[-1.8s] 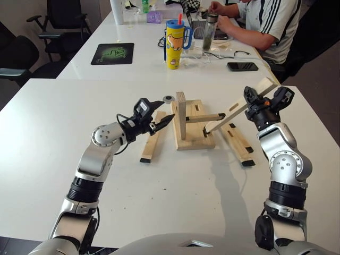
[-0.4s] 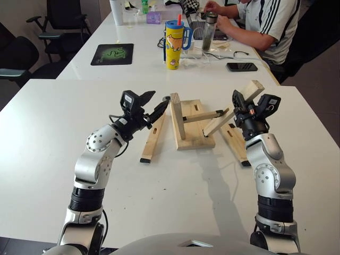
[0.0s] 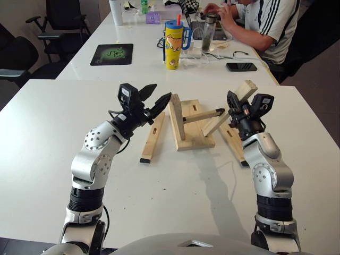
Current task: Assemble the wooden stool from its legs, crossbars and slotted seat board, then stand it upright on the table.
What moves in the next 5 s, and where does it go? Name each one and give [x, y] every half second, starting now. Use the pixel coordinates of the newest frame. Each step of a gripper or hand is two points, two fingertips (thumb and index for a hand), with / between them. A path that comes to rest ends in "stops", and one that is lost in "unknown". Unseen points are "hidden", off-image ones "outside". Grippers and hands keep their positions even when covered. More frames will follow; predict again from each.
slotted wooden seat board: [191, 124] [190, 125] [189, 125] [189, 125] [188, 125] [187, 125] [186, 124] [185, 124] [183, 124] [183, 124] [181, 128]
wooden stool leg: [177, 117] [176, 118] [175, 118] [175, 118] [174, 118] [174, 118] [173, 118] [171, 118] [169, 118] [168, 118] [162, 118]
wooden stool leg: [228, 109] [225, 109] [225, 109] [225, 109] [224, 109] [223, 109] [221, 110] [219, 110] [217, 111] [216, 110] [207, 118]
black-tipped wooden crossbar: [203, 116] [201, 116] [200, 116] [200, 116] [199, 117] [198, 117] [197, 117] [195, 118] [193, 118] [192, 118] [185, 121]
left gripper: [157, 84]/[172, 92] [156, 83]/[170, 91] [155, 81]/[169, 89] [153, 80]/[168, 88] [155, 78]/[170, 85] [160, 75]/[175, 82] [165, 72]/[181, 79] [165, 71]/[181, 78] [162, 70]/[178, 76] [134, 54]/[147, 54] [116, 59]/[128, 58]
right gripper: [229, 91]/[240, 95] [223, 91]/[237, 95] [211, 103]/[231, 104] [232, 61]/[250, 62] [245, 40]/[259, 41] [249, 42]/[260, 44] [254, 44]/[261, 46] [267, 27]/[274, 29] [232, 43]/[239, 45] [239, 48]/[246, 49] [230, 65]/[238, 63]
hand on the right: [226, 5]/[221, 4] [228, 4]/[225, 2] [228, 4]/[225, 2] [229, 3]/[225, 2] [228, 6]/[223, 5] [224, 12]/[219, 12] [220, 17]/[214, 18] stops

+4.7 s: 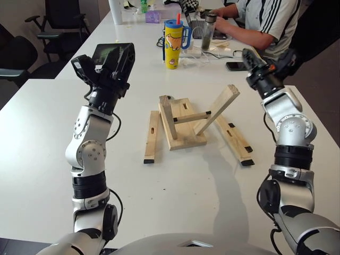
slotted wooden seat board: [183, 124] [180, 131] [178, 138] [176, 142] [187, 152] [186, 156] [183, 153] [180, 150] [177, 147] stops
wooden stool leg: [168, 118] [158, 118] [147, 118] [141, 118] [157, 110] [164, 108] [174, 105] [184, 101] [194, 98] stops
wooden stool leg: [216, 110] [201, 124] [187, 137] [178, 146] [156, 145] [150, 140] [151, 127] [152, 114] [152, 101] stops
black-tipped wooden crossbar: [192, 117] [179, 124] [167, 130] [159, 134] [158, 124] [159, 124] [164, 117] [169, 110] [174, 103] stops
wooden stool leg: [152, 137] [148, 136] [144, 135] [141, 135] stops
left gripper: [120, 47]/[132, 44] [113, 68]/[126, 68] [106, 89]/[120, 92] [130, 135]/[140, 145] [152, 114]/[155, 127] [129, 111]/[138, 124] [133, 114]/[142, 124] [138, 117]/[147, 125] [142, 120]/[152, 125] [137, 123]/[148, 128] [132, 126]/[144, 130]
right gripper: [244, 49]/[251, 50] [222, 75]/[229, 72] [199, 100]/[207, 93] [177, 126]/[184, 115] [164, 145]/[166, 132] [192, 114]/[200, 105] [199, 116]/[207, 107] [205, 118]/[214, 110] [212, 120]/[222, 112] [221, 126]/[231, 119] [230, 132]/[240, 126]

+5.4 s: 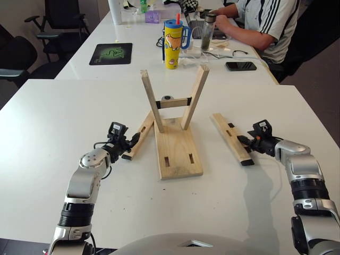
black-tipped wooden crossbar: [241, 138] [239, 137] [253, 84] [247, 44] [204, 62] [162, 80] [160, 80] [133, 78] [122, 91] [133, 112] [134, 114]
left gripper: [128, 128]/[140, 132] [129, 128]/[141, 133] [123, 108]/[135, 109] [122, 83]/[134, 82] [132, 68]/[146, 69] [142, 53]/[157, 55] [139, 55]/[151, 56] [112, 55]/[123, 56] [107, 72]/[115, 74] [125, 96]/[131, 98] [128, 99]/[133, 102]
right gripper: [237, 137]/[248, 132] [235, 139]/[244, 135] [248, 90]/[259, 88] [242, 54]/[254, 51] [202, 72]/[212, 64] [163, 90]/[169, 78] [161, 92]/[168, 78] [177, 72]/[188, 61] [205, 67]/[218, 61] [227, 80]/[239, 79] [224, 83]/[237, 82]

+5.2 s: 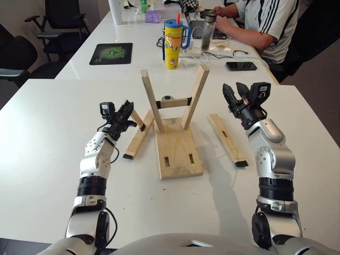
left gripper: [127, 100]/[133, 102] [127, 99]/[133, 101] [130, 102]/[136, 103] [132, 102]/[138, 103] [126, 91]/[133, 91] [120, 79]/[126, 78] [127, 85]/[131, 84] [129, 79]/[134, 78] [127, 72]/[132, 71] [131, 90]/[135, 90] [123, 124]/[131, 125]

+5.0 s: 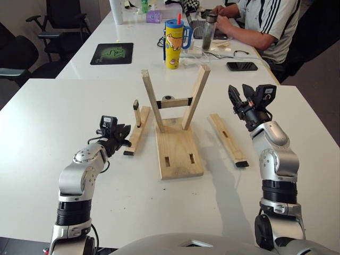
wooden stool leg: [137, 131] [137, 130] [137, 128] [121, 96] [96, 44] [149, 34] [182, 44] [187, 51] [195, 61] [208, 74] [217, 85]
black-tipped wooden crossbar: [137, 114] [136, 113] [134, 111] [112, 85] [77, 41] [124, 21] [157, 33] [162, 41] [171, 52] [186, 66] [196, 80]
left gripper: [123, 124]/[131, 125] [126, 127]/[135, 128] [129, 129]/[140, 131] [114, 107]/[128, 108] [87, 69]/[105, 69] [132, 50]/[150, 60] [157, 59]/[173, 72] [162, 65]/[176, 78] [163, 90]/[176, 105] [165, 131]/[175, 148] [165, 150]/[175, 167]
right gripper: [229, 85]/[243, 84] [229, 86]/[242, 85] [228, 86]/[241, 85] [228, 71]/[241, 71] [227, 45]/[241, 47] [202, 8]/[210, 28] [186, 1]/[196, 24] [188, 10]/[199, 24] [199, 24]/[210, 33] [214, 42]/[225, 48] [223, 57]/[233, 62]

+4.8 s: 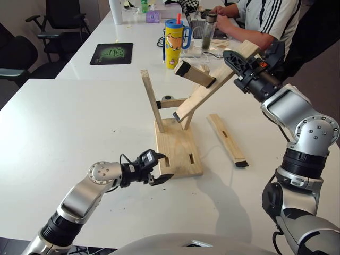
slotted wooden seat board: [177, 147] [177, 137] [176, 126] [177, 125] stops
wooden stool leg: [194, 98] [192, 89] [190, 80] stops
wooden stool leg: [152, 101] [153, 93] [153, 84] stops
black-tipped wooden crossbar: [174, 103] [173, 94] [172, 84] stops
wooden stool leg: [216, 82] [218, 91] [220, 99] [216, 103] [212, 106] stops
black-tipped wooden crossbar: [195, 75] [197, 87] [198, 100] [192, 105] [187, 111] [187, 114] stops
left gripper: [166, 156]/[174, 174] [164, 141]/[175, 156] [163, 126]/[176, 138] [158, 123]/[171, 134] [153, 122]/[167, 132] [149, 125]/[163, 134] [149, 125]/[163, 134] [149, 125]/[163, 134] [145, 122]/[160, 130] [140, 119]/[155, 125] [139, 119]/[155, 123]
right gripper: [223, 52]/[233, 57] [223, 64]/[233, 68] [223, 76]/[232, 79] [216, 80]/[225, 83] [211, 84]/[220, 87] [215, 77]/[227, 79] [232, 34]/[246, 37] [218, 49]/[230, 51] [248, 60]/[261, 61] [220, 130]/[236, 127] [218, 141]/[232, 137]

